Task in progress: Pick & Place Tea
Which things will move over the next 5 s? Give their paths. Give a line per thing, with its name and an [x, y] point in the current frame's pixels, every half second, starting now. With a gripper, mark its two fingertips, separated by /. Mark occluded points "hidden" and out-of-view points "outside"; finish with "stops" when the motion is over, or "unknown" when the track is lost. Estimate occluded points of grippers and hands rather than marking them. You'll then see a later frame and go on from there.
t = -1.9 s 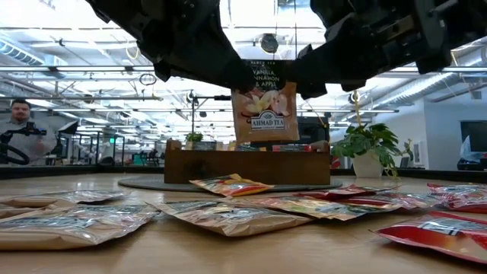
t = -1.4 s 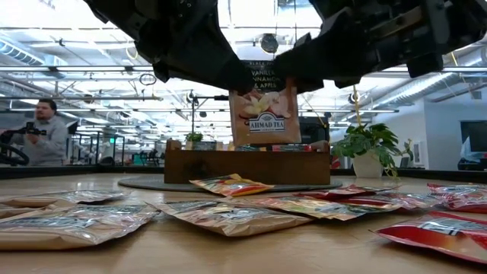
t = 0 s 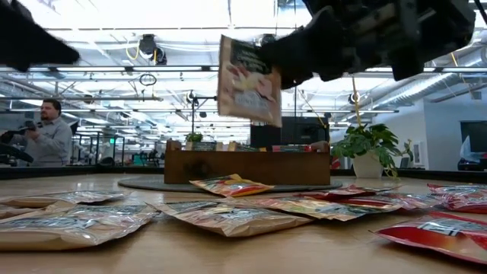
tan vanilla cinnamon tea packet: [250, 81] [215, 70] [197, 97] [194, 127] [199, 140] [200, 150] [200, 152] [200, 155] [201, 158] [201, 161] [201, 162]
robot's left gripper: [78, 57]/[75, 55] [67, 23]/[65, 21] [74, 41]/[71, 39] [86, 53]/[80, 50] [90, 56]/[84, 53] [90, 56]/[85, 53] [90, 56]/[85, 53] [95, 58]/[90, 54] [93, 60]/[88, 56] [107, 70]/[101, 65] [312, 58]/[313, 55]
robot's right gripper: [254, 50]/[254, 50] [214, 52]/[214, 52] [202, 85]/[202, 85] [202, 112]/[202, 112] [206, 126]/[206, 126] [203, 135]/[203, 135] [203, 137]/[204, 137] [201, 136]/[205, 136] [214, 108]/[216, 110] [305, 75]/[304, 75] [406, 44]/[405, 44]

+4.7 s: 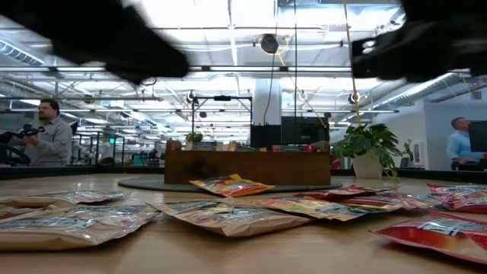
red strawberry tea packet: [464, 195] [464, 195] [464, 195] [464, 195] [464, 195] [464, 195] [467, 195] [472, 197] [475, 189] [476, 175] [476, 134]
robot's left gripper: [195, 71]/[192, 67] [347, 105]/[349, 104] [388, 96]/[391, 95] [483, 79]/outside outside outside [467, 187]/[474, 191] [473, 198]/[481, 202] [476, 193]/[483, 197] [447, 122]/[452, 123] [284, 93]/[284, 96]
robot's right gripper: [357, 63]/[356, 63] [381, 75]/[381, 76] [442, 115]/[441, 116] outside outside outside outside outside outside outside outside

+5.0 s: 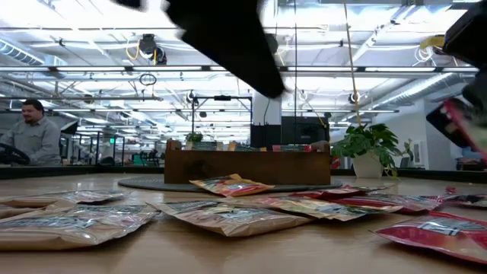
red strawberry tea packet: [476, 134] [461, 101] [394, 69] [319, 95] [293, 141] [293, 151] [293, 154] [292, 162] stops
robot's left gripper: [284, 93]/[284, 96] [178, 39]/[177, 42] outside [130, 32]/[132, 33] [134, 37]/[135, 40] [134, 42]/[135, 45] [143, 53]/[144, 56] [150, 57]/[151, 60] [148, 71]/[149, 74] [161, 98]/[160, 99] outside
robot's right gripper: outside [484, 67]/[484, 67] [409, 57]/[409, 57] [311, 72]/[311, 72] [295, 128]/[295, 128] [295, 136]/[295, 136] [296, 138]/[296, 138] [297, 139]/[297, 138] [297, 109]/[294, 109] [365, 57]/[353, 57] [364, 42]/[356, 43]

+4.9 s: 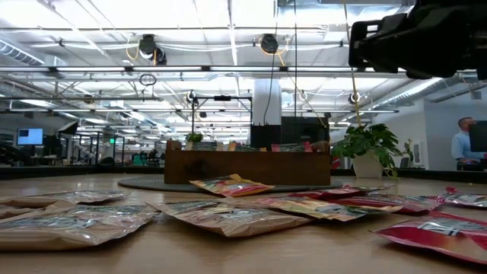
tan vanilla cinnamon tea packet: [201, 162] [201, 162] [201, 162] [201, 162] [201, 162] [201, 162] [200, 162] [191, 162] [172, 162] [177, 162] [177, 162]
orange mango tea packet: [231, 185] [231, 185] [231, 185] [231, 185] [231, 185] [228, 185] [212, 187] [201, 188] [202, 188] [201, 189] [202, 183]
wooden tea box: [247, 164] [247, 164] [247, 164] [247, 164] [247, 164] [247, 164] [246, 164] [237, 164] [218, 164] stops
round grey turntable: [230, 183] [230, 183] [230, 183] [230, 183] [230, 183] [230, 183] [229, 183] [216, 184] [189, 184] [193, 184] [193, 184]
robot's left gripper: outside outside [133, 9]/[132, 9] [199, 115]/[199, 114] [208, 141]/[209, 140] [201, 164]/[203, 162] [179, 187]/[196, 172] [158, 201]/[181, 179] [166, 193]/[174, 186] [179, 185]/[181, 183] [189, 171]/[189, 170]
robot's right gripper: [365, 47]/[357, 47] [364, 38]/[355, 39] [356, 103]/[349, 103] [254, 164]/[252, 164] [240, 175]/[238, 173] [251, 204]/[251, 204] [268, 256]/[268, 256] [269, 260]/[269, 260] [268, 259]/[268, 259] [266, 257]/[266, 257] [257, 247]/[257, 246]

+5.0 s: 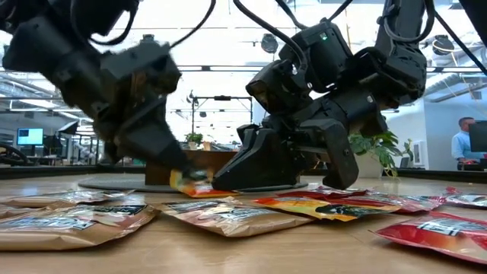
orange mango tea packet: [202, 183] [202, 149] [211, 119] [226, 118] [227, 123] [231, 132] [263, 91] [247, 112] [231, 135] [228, 143] [224, 160]
robot's left gripper: [189, 171]/[189, 170] [197, 118]/[197, 118] [204, 87]/[204, 87] [217, 88]/[217, 88] [220, 93]/[220, 93] [176, 92]/[175, 87] [124, 125]/[124, 125] [137, 146]/[137, 146] [141, 146]/[142, 146] [150, 143]/[150, 143] [157, 145]/[159, 145]
robot's right gripper: [257, 247]/[257, 246] [278, 119]/[268, 120] [293, 69]/[272, 80] [256, 81]/[245, 90] [252, 96]/[252, 96] [255, 108]/[255, 108] [278, 72]/[278, 72] [259, 85]/[259, 85] [238, 125]/[238, 125] [239, 133]/[239, 133] [238, 127]/[238, 127]

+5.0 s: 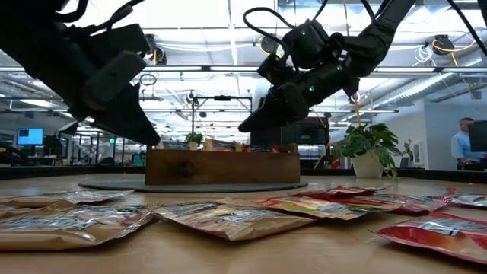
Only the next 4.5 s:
round grey turntable: [193, 184] [193, 184] [193, 184] [202, 184] [213, 184] stops
robot's left gripper: [158, 144]/[160, 144] [124, 185]/[125, 185] [132, 183]/[133, 183] [141, 184]/[142, 184] [164, 186]/[164, 186] [167, 188]/[168, 188] [199, 152]/[200, 152] [109, 100]/[110, 100] [104, 140]/[104, 141] [140, 158]/[140, 159]
robot's right gripper: [237, 128]/[237, 128] [282, 120]/[283, 120] [297, 152]/[297, 152] [291, 167]/[291, 167] [289, 160]/[289, 160] [291, 166]/[291, 166] [291, 165]/[291, 165] [299, 168]/[299, 168] [296, 161]/[296, 161] [296, 163]/[296, 163]

